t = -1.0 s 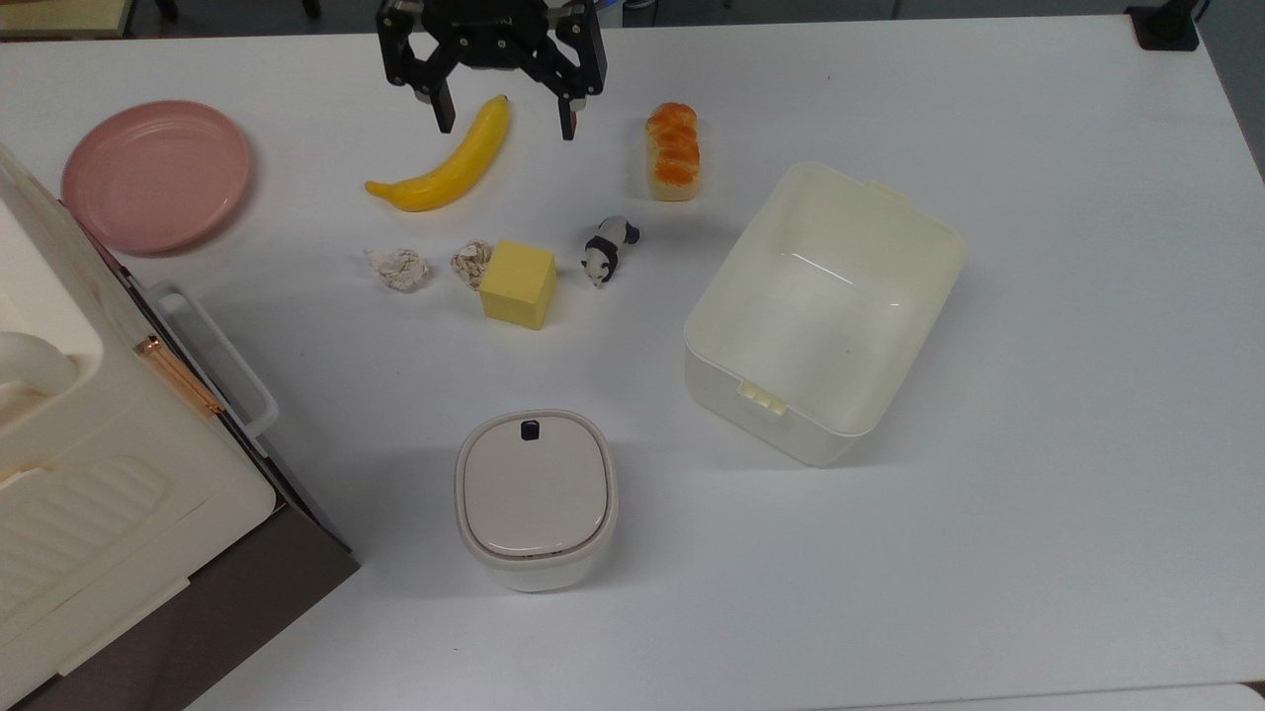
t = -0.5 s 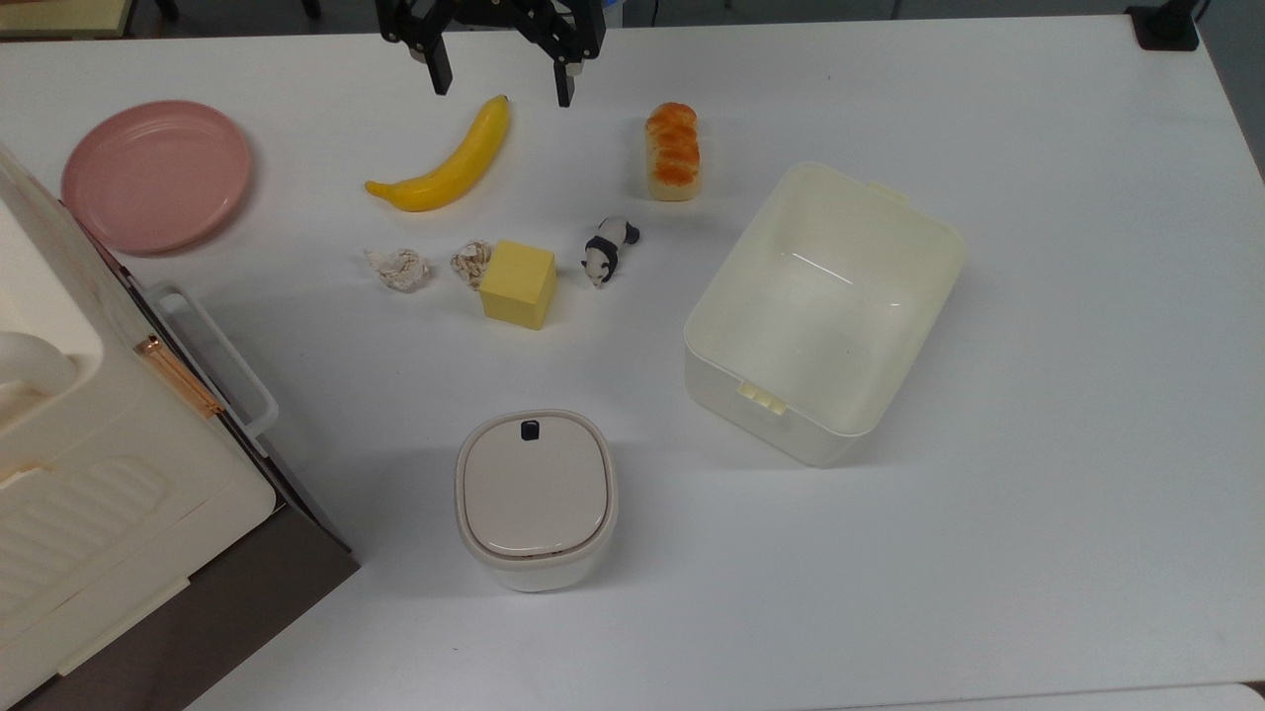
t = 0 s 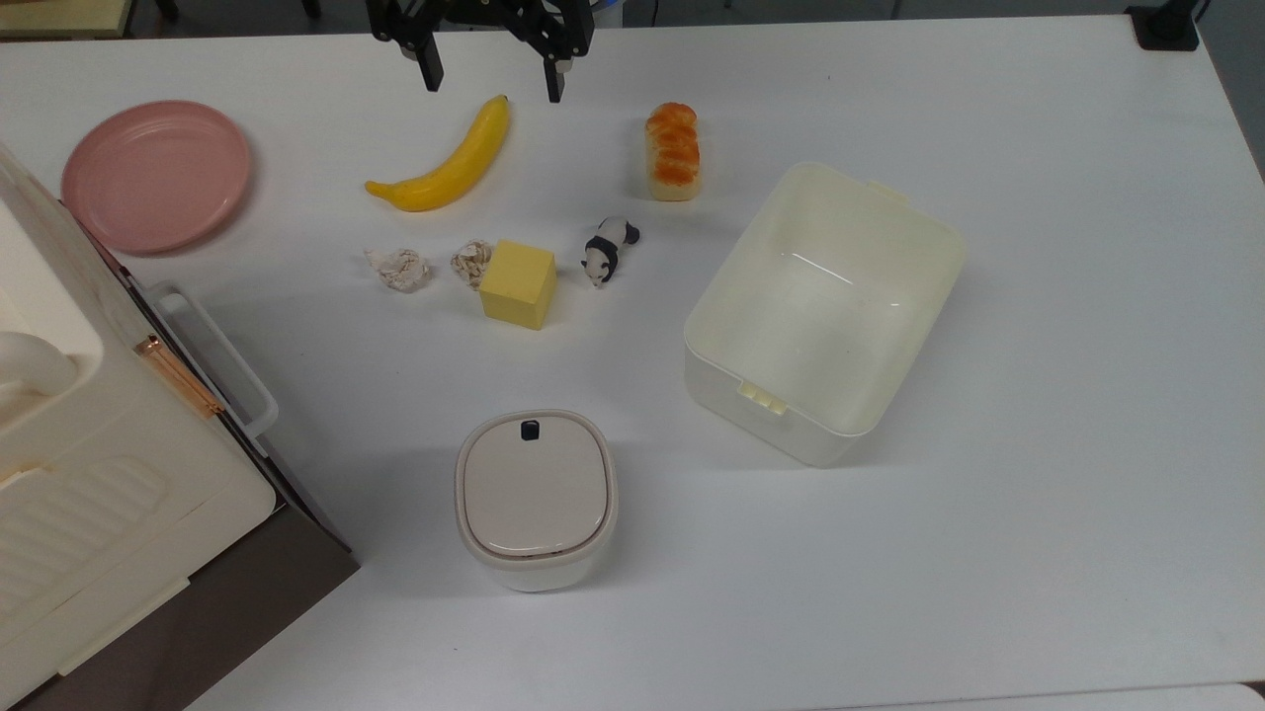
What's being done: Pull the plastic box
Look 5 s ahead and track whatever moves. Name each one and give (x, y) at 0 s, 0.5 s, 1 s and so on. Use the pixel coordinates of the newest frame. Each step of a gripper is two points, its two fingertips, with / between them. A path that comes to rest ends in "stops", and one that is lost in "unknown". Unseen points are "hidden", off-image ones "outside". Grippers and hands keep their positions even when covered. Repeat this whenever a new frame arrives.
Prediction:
translucent plastic box: (820, 316) (820, 316) (820, 316) (820, 316) (820, 316) (820, 315) (819, 313) (811, 309) (799, 300) (760, 280) (734, 279)
gripper: (444, 86)/(554, 94) (448, 86)/(557, 93) (498, 103)/(609, 92) (650, 189)/(737, 140) (718, 249)/(771, 188) (745, 270)/(785, 206) (730, 287)/(766, 223) (726, 294)/(760, 230) (709, 294)/(740, 230) (671, 266)/(701, 201) (643, 267)/(676, 201)

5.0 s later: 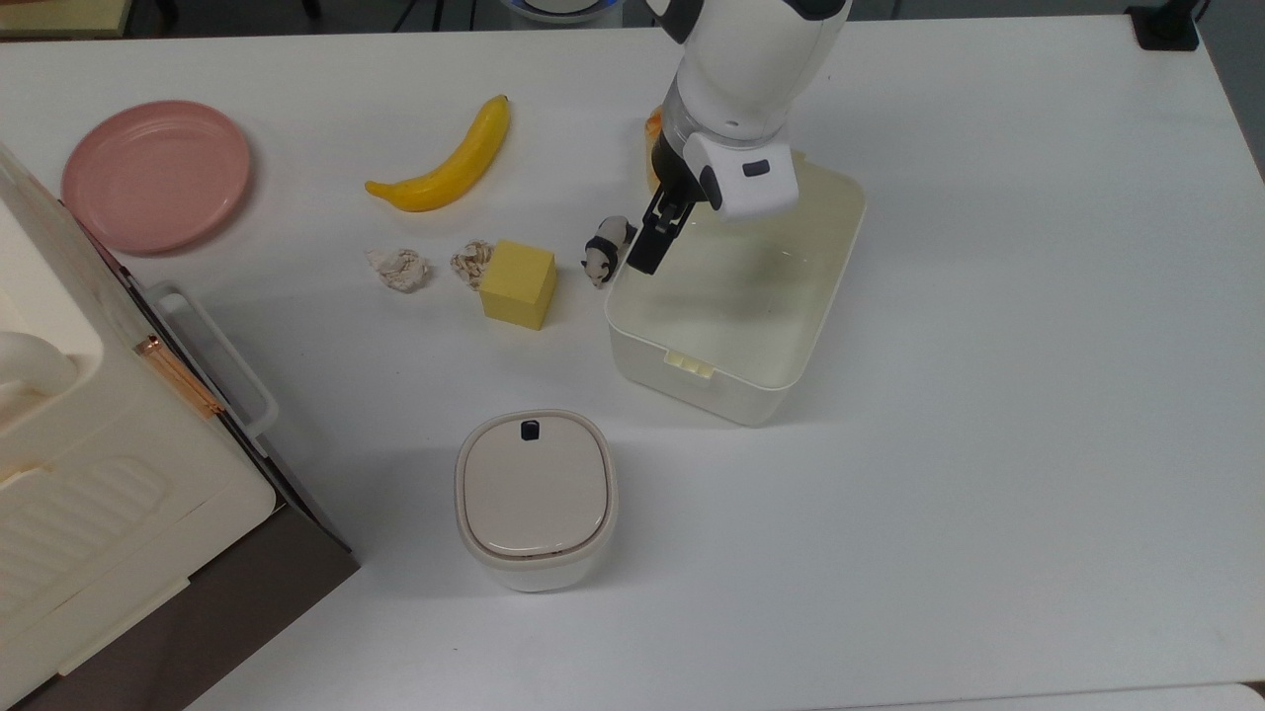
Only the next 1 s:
gripper: (643, 267)/(676, 201) (633, 250)/(681, 193) (573, 75)/(675, 71)

